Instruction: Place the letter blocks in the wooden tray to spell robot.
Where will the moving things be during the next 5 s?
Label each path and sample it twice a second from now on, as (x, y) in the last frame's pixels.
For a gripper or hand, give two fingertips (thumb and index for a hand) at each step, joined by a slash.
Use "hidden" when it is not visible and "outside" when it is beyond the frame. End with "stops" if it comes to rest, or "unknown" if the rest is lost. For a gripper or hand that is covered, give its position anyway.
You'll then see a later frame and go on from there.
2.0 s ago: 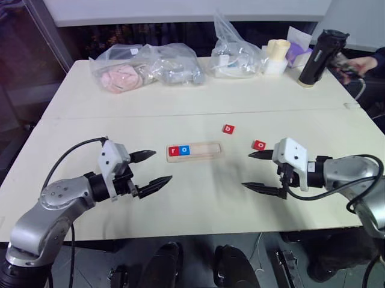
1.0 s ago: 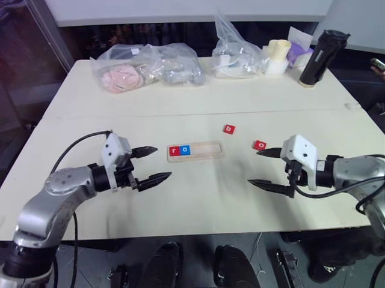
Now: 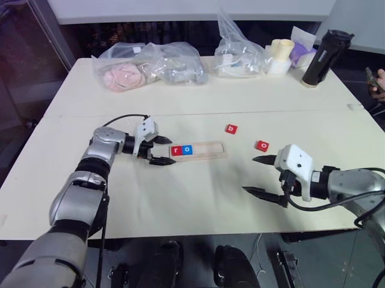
wooden tray: (197, 151) (197, 151) (198, 150) (202, 155) (210, 172) (209, 181) (214, 187) (215, 188) (216, 188) (216, 190) (214, 191)
red letter r block: (176, 151) (176, 151) (178, 150) (182, 155) (188, 168) (187, 178) (191, 187) (192, 188) (194, 188) (193, 186) (190, 184)
blue letter o block: (187, 150) (187, 150) (189, 149) (194, 154) (205, 169) (205, 178) (210, 185) (211, 186) (212, 187) (211, 187) (208, 187)
smartphone: (374, 80) (374, 76) (369, 76) (364, 78) (363, 82) (360, 84) (361, 85) (359, 84) (357, 83) (355, 80) (351, 75)
left gripper: (173, 142)/(176, 161) (178, 143)/(182, 163) (180, 143)/(184, 161) (183, 148)/(186, 166) (191, 160)/(190, 181) (191, 169)/(191, 191) (194, 178)/(197, 200) (195, 178)/(199, 203) (196, 179)/(200, 206) (178, 171)/(183, 197) (158, 165)/(166, 191)
right gripper: (252, 159)/(242, 187) (252, 160)/(242, 188) (252, 160)/(241, 188) (252, 159)/(241, 187) (250, 158)/(239, 186) (246, 159)/(236, 188) (244, 161)/(235, 190) (244, 161)/(235, 190) (244, 161)/(235, 190) (238, 140)/(225, 161) (235, 123)/(218, 132)
human hand on the left: (380, 71)/(371, 88) (382, 67)/(369, 85) (378, 65)/(360, 81) (372, 67)/(355, 81) (368, 73)/(354, 85) (363, 80)/(353, 86) (364, 80)/(353, 87) (359, 77)/(353, 87) (354, 74)/(353, 87) (358, 68)/(347, 83) (354, 66)/(342, 77)

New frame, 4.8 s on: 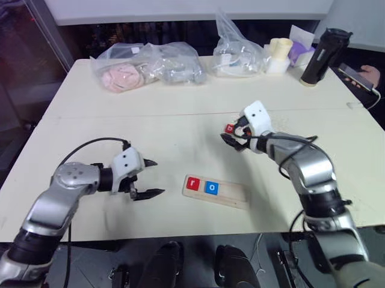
wooden tray: (216, 191) (210, 190) (207, 189) (205, 189) (206, 189) (207, 190) stops
red letter r block: (192, 184) (186, 184) (184, 184) (182, 184) (183, 184) (184, 184) stops
blue letter o block: (211, 188) (205, 187) (202, 187) (200, 187) (201, 187) (202, 187) stops
red letter b block: (230, 129) (221, 128) hidden (220, 132) (242, 154) (264, 176) (266, 179) (265, 179) (265, 180) (257, 175) (235, 174)
blue letter t block: hidden (288, 163) (283, 162) (280, 160) hidden hidden hidden hidden hidden hidden hidden
smartphone: (356, 77) (342, 72) (336, 71) (334, 70) (338, 72) (342, 73) (345, 75) (345, 80) (346, 82) (348, 83) (349, 84)
left gripper: (158, 164)/(165, 190) (158, 166)/(167, 193) (157, 164)/(167, 190) (156, 163)/(167, 189) (160, 162)/(169, 189) (163, 160)/(171, 188) stops
right gripper: (235, 122)/(220, 134) (235, 125)/(215, 129) (229, 127)/(209, 129) (226, 133)/(214, 132) (247, 151)/(236, 155) (268, 170)/(258, 178) (271, 169)/(256, 188) (262, 160)/(263, 187) (262, 168)/(263, 188) (253, 168)/(253, 182) (233, 168)/(231, 180)
human hand on the left: (362, 67)/(347, 79) (342, 65)/(334, 74) (339, 66)/(329, 73) (336, 66)/(327, 72) (343, 68)/(333, 77) (350, 70)/(339, 82) (353, 73)/(344, 83) (349, 66)/(338, 85) (345, 67)/(340, 84) (344, 68)/(342, 84) (345, 69)/(344, 84)
human hand on the right: outside outside outside outside outside (365, 66)/(351, 80) (366, 67)/(350, 73) (366, 87)/(348, 95) (357, 93)/(349, 98) (352, 96)/(350, 100) (353, 96)/(352, 101)

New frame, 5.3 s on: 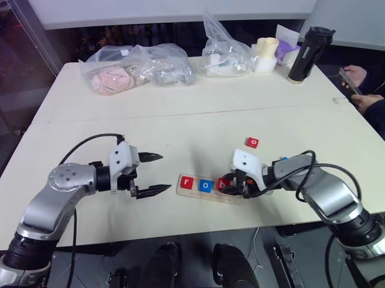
red letter b block: (223, 184) (218, 185) (220, 187) (218, 187) (214, 187) (212, 187) (213, 188) (213, 186) (214, 181) stops
left gripper: (164, 157)/(171, 185) (164, 157)/(173, 185) (164, 158)/(173, 185) (164, 158)/(174, 186) (165, 158)/(174, 186) (165, 158)/(175, 186) (165, 157)/(175, 185) (165, 157)/(175, 185) (166, 158)/(176, 186) (168, 159)/(179, 188) (168, 159)/(179, 188)
right gripper: (222, 178)/(219, 190) (217, 178)/(214, 191) (220, 179)/(216, 193) (217, 180)/(214, 193) (213, 180)/(209, 193) (211, 180)/(208, 193) (212, 180)/(209, 194) (212, 178)/(208, 195) (214, 169)/(207, 199) (216, 163)/(210, 189) (217, 163)/(212, 187)
human hand on the right: (352, 96)/(351, 100) (353, 96)/(352, 100) (354, 97)/(353, 100) (358, 95)/(351, 99) (362, 93)/(350, 98) (358, 92)/(350, 98) (358, 92)/(350, 98) (359, 92)/(350, 98) stops

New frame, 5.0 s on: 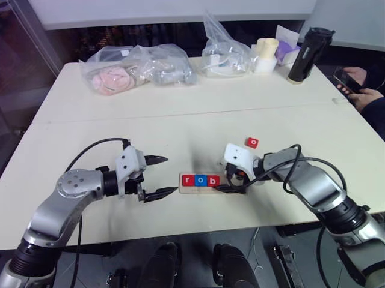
red letter o block: (252, 143) (252, 143) (252, 143) (251, 142) hidden hidden hidden hidden (260, 172) (260, 180) (261, 181)
smartphone: (348, 81) (351, 78) (350, 78) (350, 77) (346, 76) (342, 75) stops
left gripper: (168, 159)/(179, 188) (169, 158)/(179, 187) (171, 158)/(181, 186) (171, 157)/(181, 184) (171, 157)/(181, 184) (171, 157)/(181, 185) (171, 157)/(181, 185) (172, 155)/(180, 184) (172, 154)/(180, 184) (171, 152)/(179, 183) (172, 151)/(180, 181)
right gripper: (217, 163)/(212, 187) (220, 162)/(215, 186) (234, 150)/(226, 172) (261, 113)/(241, 122) (257, 123)/(239, 129) (253, 133)/(237, 135) (250, 141)/(236, 140) (259, 155)/(246, 157) (267, 165)/(253, 173) (269, 163)/(251, 180) (274, 170)/(273, 198)
human hand on the left: (345, 69)/(339, 86) (348, 69)/(343, 84) (347, 68)/(344, 83) (346, 67)/(343, 82) (342, 67)/(340, 81) (338, 66)/(336, 80) (336, 65)/(333, 79) (339, 68)/(332, 81) stops
human hand on the right: (360, 91)/(348, 96) (363, 88)/(350, 94) (362, 88)/(351, 92) (360, 87)/(350, 92) (356, 86)/(346, 91) (351, 86)/(343, 89) stops

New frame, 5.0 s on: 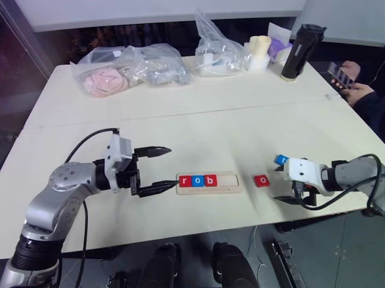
red letter o block: (261, 181) (264, 182) (264, 183) (253, 178) (243, 181) (233, 183) (227, 184) (227, 180) (226, 178) stops
smartphone: (340, 76) (345, 78) (348, 80) (345, 79) (347, 79) (348, 80) (348, 80) (346, 81) stops
left gripper: (172, 151)/(180, 181) (172, 149)/(180, 180) (172, 149)/(181, 179) (172, 148)/(181, 179) (172, 148)/(182, 178) (172, 147)/(182, 177) (173, 146)/(182, 177) (173, 146)/(183, 177) (175, 146)/(185, 178) (178, 146)/(187, 177) (180, 146)/(189, 177)
right gripper: (274, 170)/(273, 198) (260, 168)/(262, 194) (260, 172)/(263, 192) (253, 172)/(254, 185) (242, 172)/(245, 188) (232, 171)/(235, 191) (224, 167)/(228, 194) (224, 162)/(226, 188) (231, 157)/(229, 181) (259, 145)/(248, 161) (283, 139)/(263, 148)
human hand on the left: (342, 68)/(333, 81) (347, 71)/(338, 83) (349, 70)/(340, 85) (347, 66)/(338, 84) (348, 68)/(339, 85) (348, 71)/(340, 85) (348, 72)/(341, 85) (344, 72)/(339, 84) (340, 72)/(339, 83) stops
human hand on the right: (351, 85)/(340, 91) (356, 87)/(346, 93) (357, 88)/(348, 94) (354, 88)/(345, 92) (357, 87)/(346, 93) (360, 85)/(347, 94) (361, 85)/(348, 94) (360, 87)/(347, 94) stops

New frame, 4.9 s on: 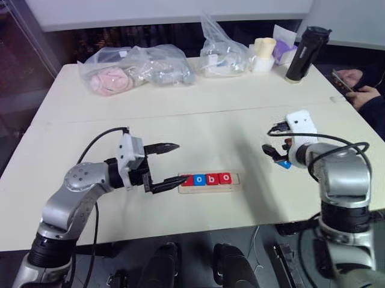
blue letter t block: (285, 162) (283, 161) (282, 160) (278, 162) (258, 170) (256, 174) stops
smartphone: (343, 83) (343, 78) (342, 76) (339, 75) (339, 76) (340, 77) (338, 77) (351, 77) stops
right gripper: (282, 135)/(263, 146) (287, 153)/(265, 154) (289, 162)/(269, 158) (285, 165)/(272, 161) (265, 167)/(252, 173) (261, 169)/(251, 178) (267, 155)/(252, 171) (259, 155)/(259, 182) (257, 162)/(258, 189) (258, 165)/(257, 188) (257, 170)/(256, 182)
human hand on the left: (337, 72)/(336, 82) (346, 66)/(337, 82) (347, 63)/(335, 82) (343, 63)/(333, 82) (343, 64)/(333, 82) (337, 68)/(334, 80) (337, 64)/(333, 80) (348, 68)/(345, 84) stops
human hand on the right: (359, 89)/(346, 94) (357, 88)/(345, 92) (353, 86)/(343, 90) (351, 85)/(341, 90) (352, 85)/(341, 91) (353, 86)/(343, 91) (351, 85)/(341, 90) (364, 87)/(351, 91) stops

